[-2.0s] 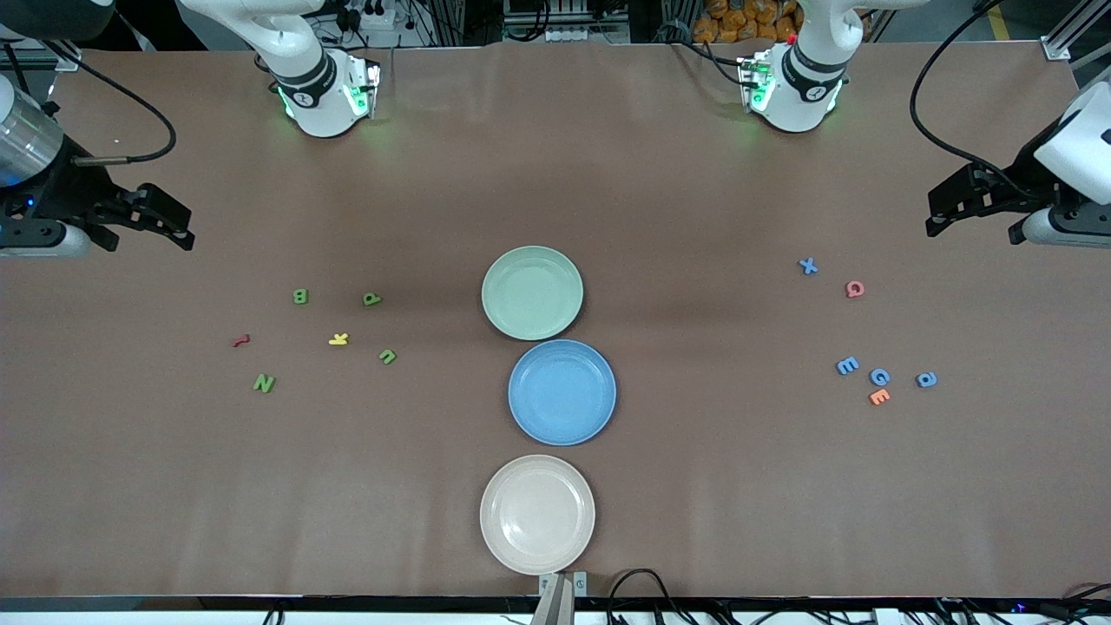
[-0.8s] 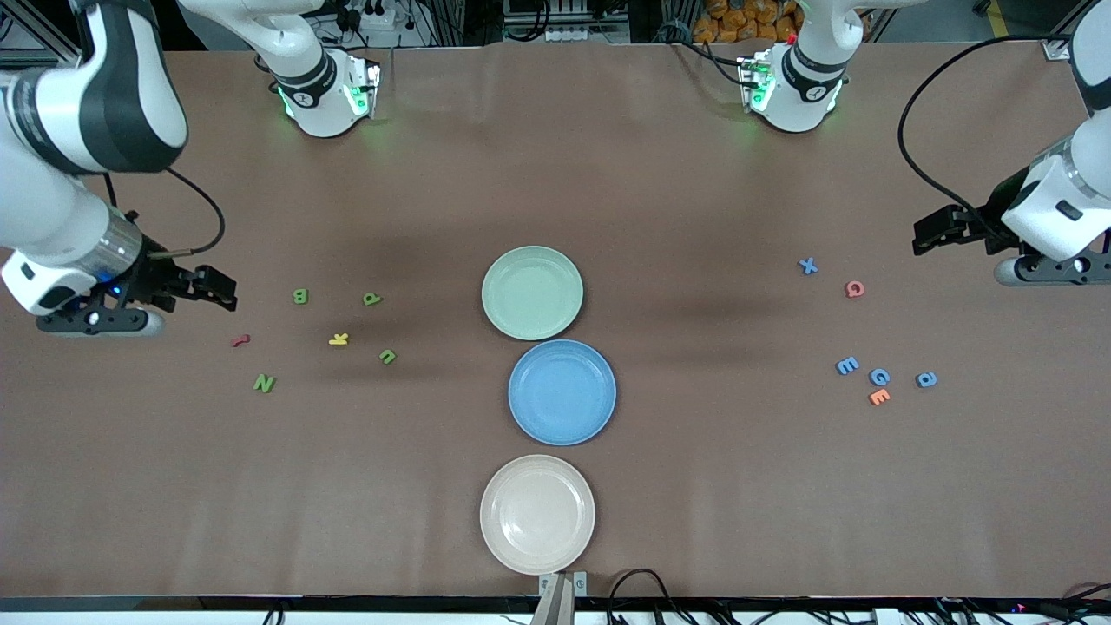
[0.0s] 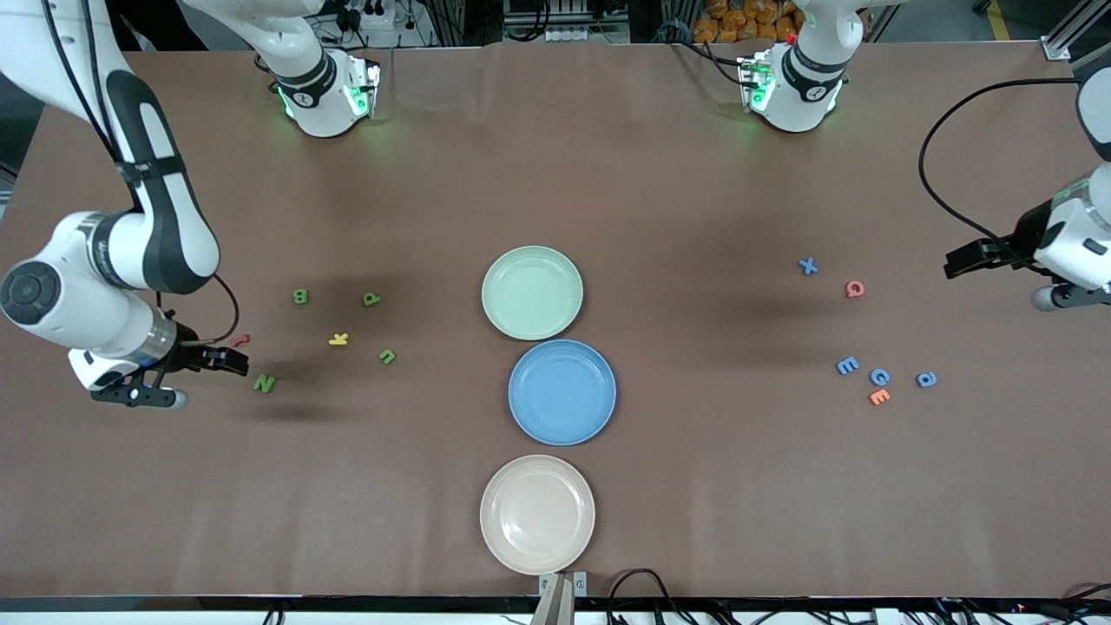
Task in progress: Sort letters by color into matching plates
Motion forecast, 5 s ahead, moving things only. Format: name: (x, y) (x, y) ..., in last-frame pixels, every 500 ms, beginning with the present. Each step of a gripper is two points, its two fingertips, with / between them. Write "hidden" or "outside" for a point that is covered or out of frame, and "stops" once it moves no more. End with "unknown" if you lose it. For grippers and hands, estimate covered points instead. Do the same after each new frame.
robot's left gripper: (950, 274)/(1009, 264) (946, 291)/(1001, 280) (949, 316)/(999, 301) (937, 335)/(984, 319) (909, 363)/(948, 340) (889, 377)/(925, 351) (883, 388)/(916, 360) (875, 395)/(906, 367) (867, 397)/(898, 368) stops
robot's right gripper: (202, 367)/(244, 371) (219, 377)/(258, 386) (231, 380)/(263, 389) (237, 384)/(265, 394) (246, 387)/(271, 396) (250, 385)/(273, 394) (258, 386)/(272, 391) (276, 387)/(290, 391) (301, 381)/(316, 385) (397, 355)/(413, 359) (471, 315)/(487, 315)

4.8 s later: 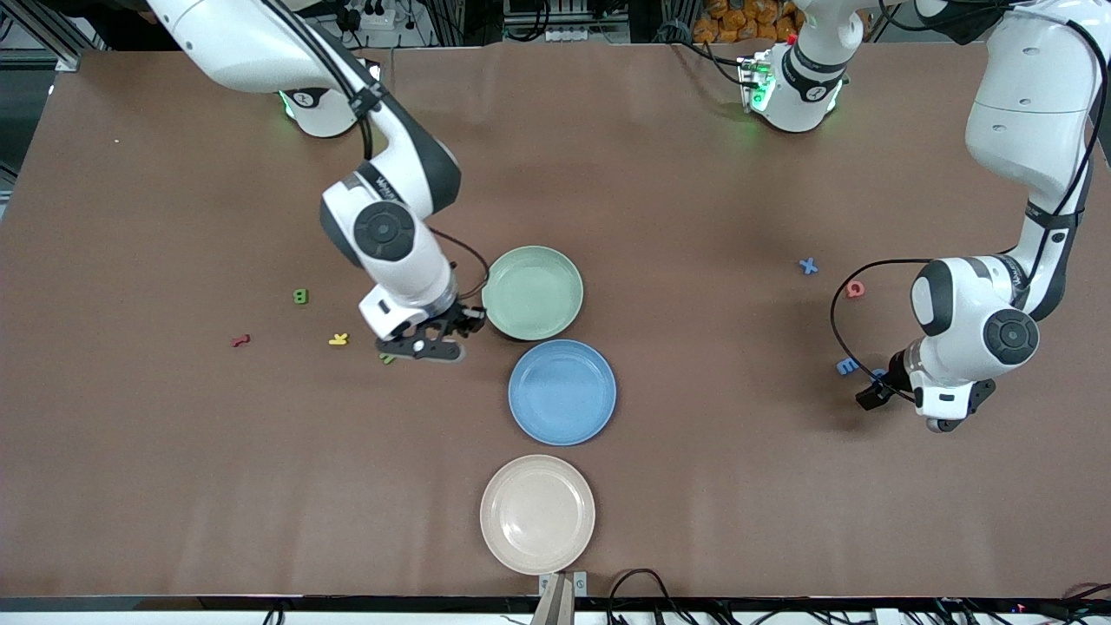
robot's left gripper: (863, 398)/(893, 369) (851, 396)/(883, 368) (859, 392)/(891, 366) (860, 391)/(891, 366) (870, 387)/(883, 377) (871, 390)/(884, 380) (858, 392)/(872, 382) (794, 382)/(810, 375) (725, 371)/(742, 364) (681, 358)/(698, 351) (637, 357)/(653, 348)
robot's right gripper: (449, 330)/(466, 331) (497, 294)/(513, 294) (518, 286)/(534, 285) (516, 288)/(532, 287) (509, 288)/(538, 288) (491, 302)/(525, 305) (464, 310)/(500, 315) (408, 321)/(444, 336) (358, 332)/(392, 354) (346, 343)/(371, 363) (371, 343)/(393, 359)

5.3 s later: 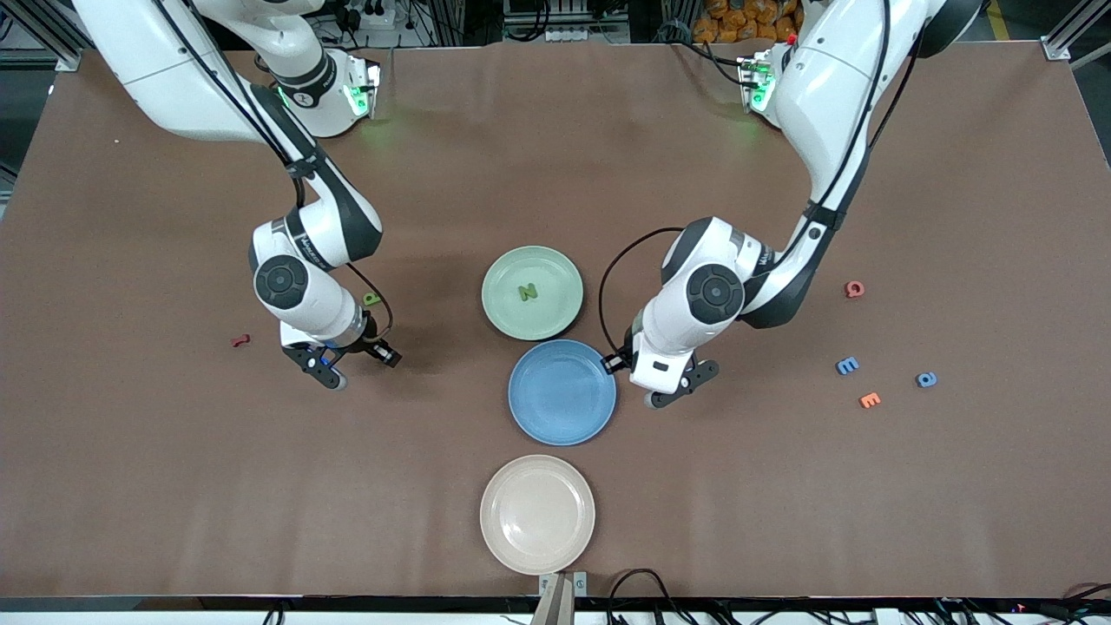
green letter U: hidden (387, 356) hidden hidden hidden hidden hidden hidden hidden hidden (517, 307)
robot's left gripper: (613, 367)/(628, 358) (590, 384)/(603, 374) (572, 391)/(597, 372) (624, 396)/(664, 374) (689, 391)/(733, 373) (763, 372)/(810, 360) (841, 368)/(888, 357) (901, 367)/(950, 356) (915, 363)/(960, 350) (916, 375)/(956, 358) (915, 385)/(953, 367)
robot's right gripper: (372, 343)/(393, 359) (368, 348)/(389, 364) (373, 350)/(392, 365) (377, 352)/(392, 363) (381, 355)/(390, 361) (390, 355)/(399, 362) (438, 341)/(448, 348) (504, 305)/(514, 312) (516, 294)/(526, 300) (516, 294)/(527, 302) (500, 291)/(534, 315)

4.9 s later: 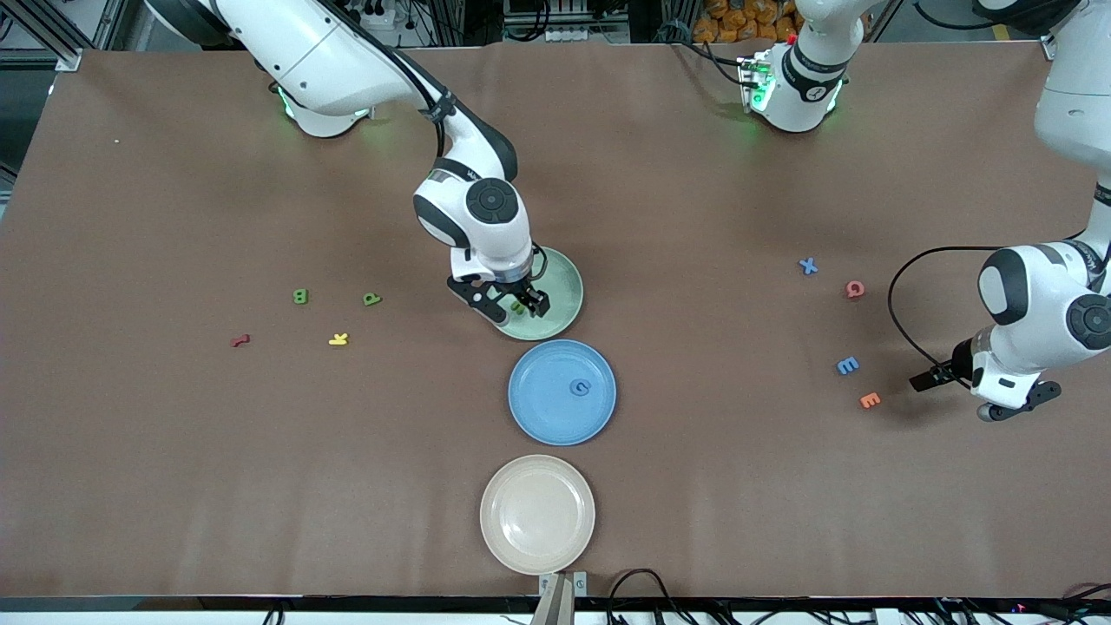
robot's left gripper: (917, 384)/(956, 366) (912, 385)/(950, 367) (914, 384)/(945, 369) (923, 383)/(939, 376) (910, 390)/(926, 383) (874, 380)/(892, 375) (788, 367)/(807, 362) (712, 363)/(729, 355) (649, 371)/(665, 361) (602, 379)/(617, 370) (554, 361)/(575, 351)
robot's right gripper: (503, 290)/(533, 312) (466, 293)/(499, 323) (408, 298)/(436, 333) (363, 303)/(385, 336) (361, 294)/(379, 322) (363, 285)/(379, 308) stops

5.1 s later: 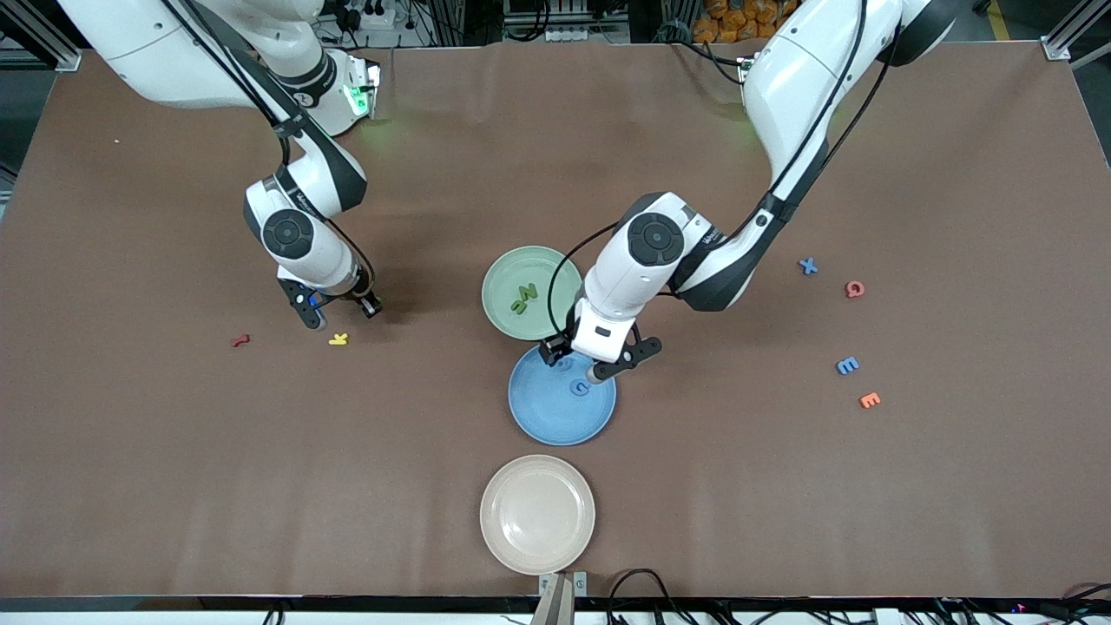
robot's left gripper: (551, 362)/(577, 350) (597, 382)/(637, 359) (640, 372)/(682, 351) (697, 354)/(742, 336) (744, 323)/(794, 312) (792, 315)/(840, 303) (798, 314)/(840, 296) (780, 299)/(818, 281) (786, 281)/(823, 262) (809, 272)/(852, 257) (808, 260)/(850, 244)
robot's right gripper: (365, 292)/(375, 306) (367, 295)/(374, 304) (371, 301)/(378, 310) (400, 303)/(407, 312) (457, 288)/(464, 298) (498, 274)/(506, 284) (509, 282)/(516, 292) (500, 274)/(523, 304) (478, 287)/(512, 315) (432, 291)/(474, 312) (366, 298)/(413, 308)

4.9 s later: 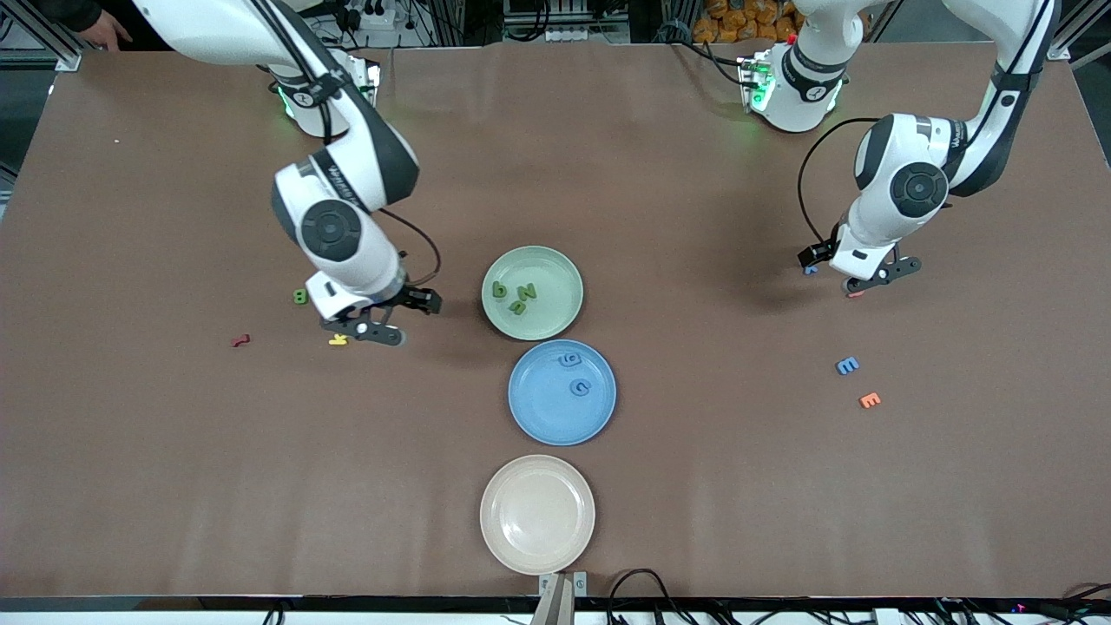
robot's left gripper: (809, 262)/(852, 246) (798, 251)/(838, 234) (798, 262)/(841, 247) (827, 280)/(871, 265) (824, 286)/(866, 270) (817, 273)/(858, 256) (809, 269)/(848, 250) (796, 273)/(833, 255) (790, 275)/(826, 256) (791, 275)/(818, 261) (801, 272)/(813, 266)
robot's right gripper: (380, 298)/(426, 308) (344, 296)/(390, 302) (310, 296)/(356, 299) (283, 298)/(329, 297) (263, 300)/(306, 302) (258, 299)/(298, 301) (265, 297)/(301, 299) (274, 295)/(306, 296) (282, 297)/(311, 297) (286, 297)/(311, 297) (294, 298)/(306, 298)

